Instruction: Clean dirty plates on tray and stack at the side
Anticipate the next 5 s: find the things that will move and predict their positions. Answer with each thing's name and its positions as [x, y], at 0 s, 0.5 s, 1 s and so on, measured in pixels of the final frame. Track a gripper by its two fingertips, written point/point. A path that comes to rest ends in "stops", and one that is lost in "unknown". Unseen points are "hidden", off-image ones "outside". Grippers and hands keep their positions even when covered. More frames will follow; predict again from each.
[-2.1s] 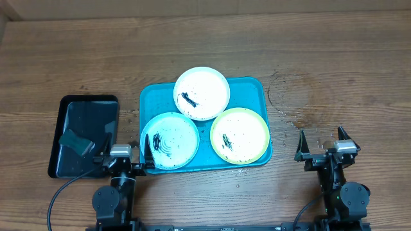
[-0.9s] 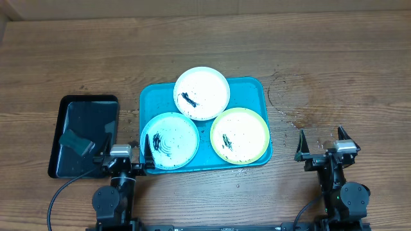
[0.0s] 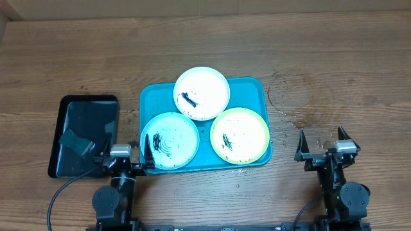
robot's left gripper: [111, 136]/[146, 135] [111, 136]/[146, 135] [146, 134]/[176, 150] [133, 126]/[171, 146] [97, 93]/[137, 96] [99, 116]/[129, 99] [69, 148]/[83, 117] [78, 157]/[88, 129] [82, 154]/[96, 132] [85, 152]/[97, 136] [90, 145]/[91, 144]

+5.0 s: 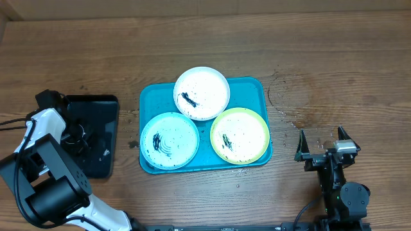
dark green sponge: [78, 141] [80, 142] [80, 141] [81, 141] [81, 141] [81, 141] [82, 142] [82, 141] [83, 139] [86, 134] [86, 135]
robot's left gripper: [90, 145]/[91, 144] [77, 149]/[94, 124] [71, 150]/[88, 125] [68, 144]/[79, 127] [65, 147]/[79, 125] [67, 145]/[77, 129] [71, 145]/[78, 134] [89, 147]/[97, 132] [93, 140]/[98, 132] [81, 145]/[96, 120] [80, 142]/[86, 131]

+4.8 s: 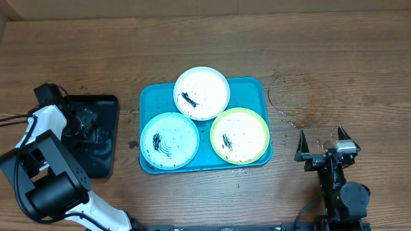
dark green sponge: [86, 133] [85, 137] [89, 139] [84, 122] [82, 105] [76, 107] [76, 112] [81, 119] [82, 123] [83, 127] [78, 121]
robot's left gripper: [77, 147]/[92, 124] [84, 136]/[85, 135] [90, 140]/[90, 139] [84, 119]/[84, 118] [92, 105]/[92, 105] [83, 105]/[83, 104] [82, 107]/[82, 106] [91, 121]/[91, 121] [81, 114]/[81, 114] [87, 126]/[87, 125] [94, 134]/[94, 134]

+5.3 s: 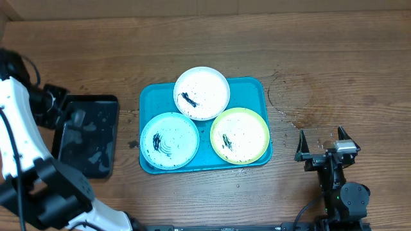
dark green sponge: [74, 117] [138, 115] [185, 139] stops
robot's left gripper: [75, 115]/[75, 115] [146, 111]/[147, 111] [184, 135]/[185, 135] [165, 139]/[193, 133] [151, 113]/[182, 103] [125, 102]/[154, 84] [126, 97]/[155, 79] [133, 98]/[162, 81] [135, 95]/[160, 81] stops
robot's right gripper: [302, 130]/[338, 128] [302, 130]/[338, 128] [302, 130]/[338, 128] [302, 130]/[338, 128] [302, 130]/[338, 128] [303, 128]/[341, 125] [300, 184]/[343, 150] [301, 141]/[336, 113] [251, 84]/[262, 83] [207, 119]/[216, 118] [200, 127]/[207, 125]

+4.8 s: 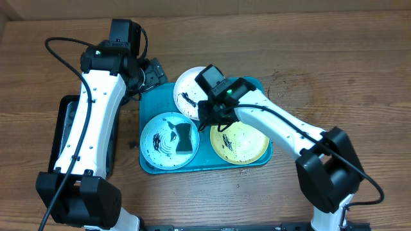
dark green sponge: [184, 139] [184, 139] [185, 138] [186, 138] [187, 134] [186, 133] [185, 135] [180, 135] [164, 136] [146, 131] [155, 131]
light blue plate: [170, 141] [170, 141] [171, 140] [172, 140] [172, 136] [172, 134] [171, 135] [169, 134] [165, 133] [165, 132] [168, 135]
robot's left gripper: [133, 95]/[160, 79] [133, 95]/[160, 79] [132, 96]/[160, 81] [141, 106]/[167, 95] [163, 126]/[185, 120] [168, 132]/[184, 127] [175, 134]/[189, 130] [179, 132]/[182, 131] [162, 131]/[162, 131] [138, 128]/[138, 128] [159, 117]/[160, 117]
robot's right gripper: [204, 120]/[212, 119] [192, 133]/[200, 131] [194, 135]/[202, 132] [200, 128]/[203, 127] [201, 124]/[202, 124] [199, 124]/[200, 124] [197, 125]/[198, 125] [197, 125]/[198, 125] [195, 126]/[196, 126] [196, 127]/[196, 127] [199, 129]/[199, 129]

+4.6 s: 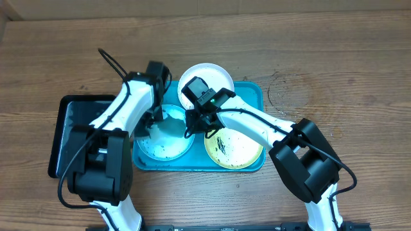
dark green sponge: [143, 130] [159, 132] [167, 132] [164, 129] [163, 132] [163, 134] [166, 132] [166, 130] [163, 129] [160, 128] [156, 130]
robot's left gripper: [138, 123]/[138, 123] [163, 119]/[163, 119] [162, 126]/[163, 126] [159, 121]/[159, 121] [161, 125]/[161, 125] [161, 126]/[161, 126] [163, 123]/[163, 123] [171, 127]/[171, 127] [143, 135]/[143, 134] [150, 121]/[151, 121] [175, 121]/[175, 121]
robot's right gripper: [196, 127]/[196, 127] [199, 130]/[199, 130] [205, 126]/[205, 126] [199, 128]/[203, 127] [191, 133]/[202, 131] [195, 133]/[200, 132] [200, 127]/[201, 126] stops

